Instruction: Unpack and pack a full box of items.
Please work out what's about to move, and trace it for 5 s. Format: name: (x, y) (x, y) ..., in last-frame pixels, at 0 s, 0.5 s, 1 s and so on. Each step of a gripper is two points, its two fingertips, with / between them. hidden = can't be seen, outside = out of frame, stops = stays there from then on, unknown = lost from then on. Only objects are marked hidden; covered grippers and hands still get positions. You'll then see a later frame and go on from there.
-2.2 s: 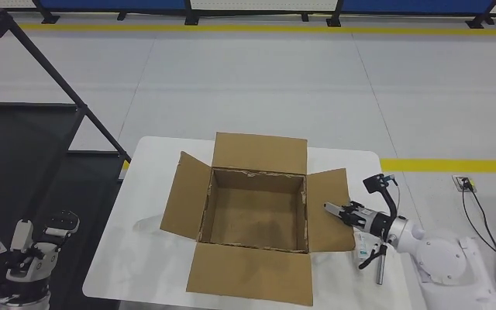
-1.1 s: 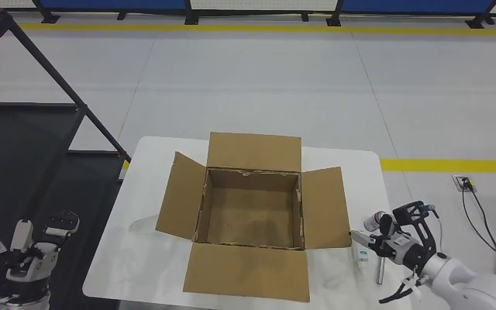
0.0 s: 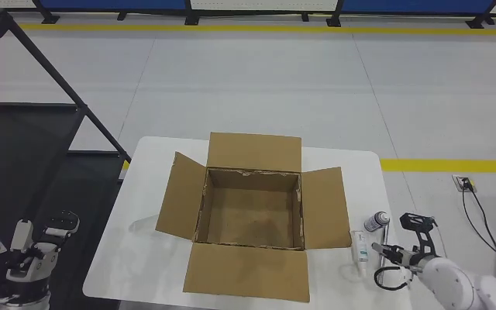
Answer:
robot's right gripper: (371, 244)/(417, 254) (373, 246)/(405, 254) (376, 245)/(398, 251) (375, 247)/(391, 250) (376, 243)/(390, 247) (371, 239)/(411, 252) (376, 245)/(413, 249) (375, 249)/(411, 250) (367, 252)/(407, 249) (372, 248)/(405, 248) (372, 247)/(399, 248)

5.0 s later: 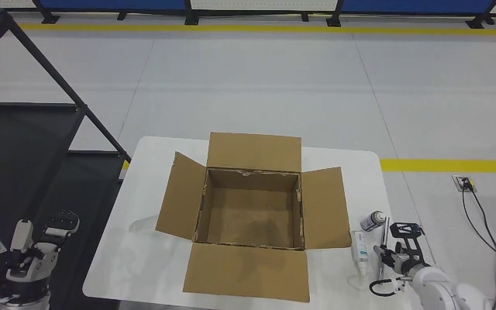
metal rod with black band: (384, 250) (384, 250) (384, 250) (386, 251) (405, 234) (379, 214) (303, 205) (263, 204) (252, 205) (254, 208) (258, 211)
robot's right gripper: (372, 247)/(399, 248) (375, 245)/(400, 247) (375, 246)/(395, 248) (381, 248)/(386, 249) (401, 234)/(404, 235) (389, 209)/(393, 208) (290, 208)/(293, 205) (265, 208)/(268, 205) (251, 203)/(254, 201) (243, 202)/(245, 200) (254, 212)/(257, 209)

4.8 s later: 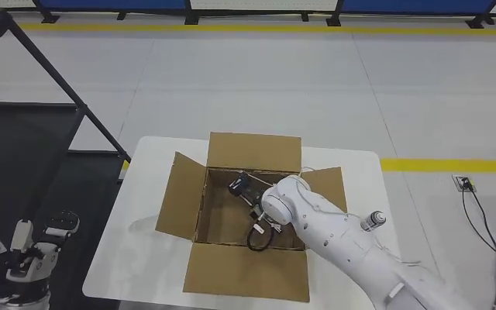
small spray can: (373, 221) (373, 221) (373, 221) (373, 221) (373, 221) (377, 216) (387, 205) (354, 180) (274, 190) (239, 204) (239, 207)
robot's right gripper: (253, 210)/(255, 208) (247, 217)/(264, 201) (241, 216)/(260, 196) (310, 202)/(356, 186) (363, 213)/(411, 217) (358, 214)/(397, 217) (379, 204)/(390, 206) (363, 174)/(378, 171) (254, 192)/(265, 182) (229, 209)/(237, 199) (230, 210)/(239, 200)

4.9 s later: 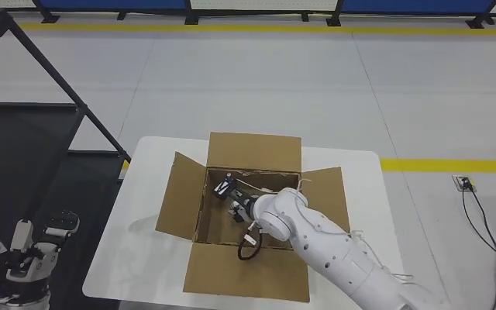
white tube: (360, 250) (360, 250) (360, 250) (360, 250) (360, 250) (359, 250) (381, 220) (332, 187) (257, 188) (267, 201) (267, 204)
robot's right gripper: (231, 210)/(238, 202) (224, 220)/(249, 191) (234, 224)/(264, 189) (324, 213)/(373, 195) (349, 241)/(389, 234) (345, 250)/(367, 246) (372, 217)/(380, 217) (321, 185)/(331, 180) (250, 193)/(257, 187) (262, 202)/(268, 197) (255, 206)/(275, 189)

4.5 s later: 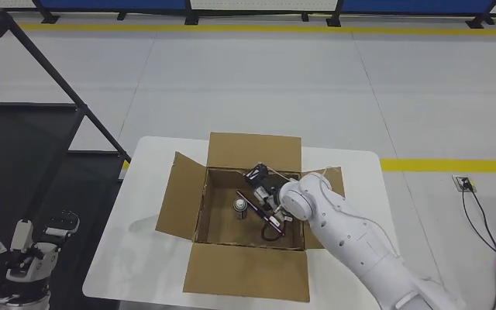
robot's left gripper: (68, 212)/(21, 224) (68, 212)/(21, 224) (110, 218)/(91, 225) (118, 218)/(105, 224) (151, 209)/(159, 213) (175, 209)/(187, 222) (204, 210)/(222, 221) (212, 212)/(230, 216) (209, 206)/(223, 211) (161, 251)/(164, 262) (168, 272)/(169, 282)
robot's right gripper: (262, 202)/(268, 197) (255, 206)/(275, 189) (272, 208)/(306, 183) (276, 205)/(309, 180) (351, 185)/(366, 184) (339, 202)/(344, 201) (307, 201)/(303, 196) (278, 209)/(281, 201) (277, 209)/(282, 196) (295, 195)/(292, 176) (302, 180)/(302, 165)

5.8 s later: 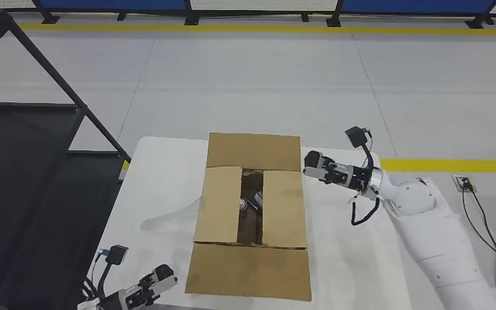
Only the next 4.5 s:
robot's left gripper: (170, 271)/(174, 280) (172, 276)/(178, 287) (192, 306)/outside (209, 300)/outside (215, 292)/outside (195, 305)/outside (201, 297)/outside (207, 276)/(198, 302) (206, 257)/(205, 278) (213, 242)/(219, 254)
robot's right gripper: (305, 171)/(306, 158) (305, 168)/(307, 155) (318, 154)/(324, 152) (310, 147)/(321, 149) (304, 148)/(315, 152) (295, 148)/(304, 152) (300, 148)/(300, 149) (297, 159)/(297, 152) (297, 171)/(299, 161) (295, 170)/(301, 166)

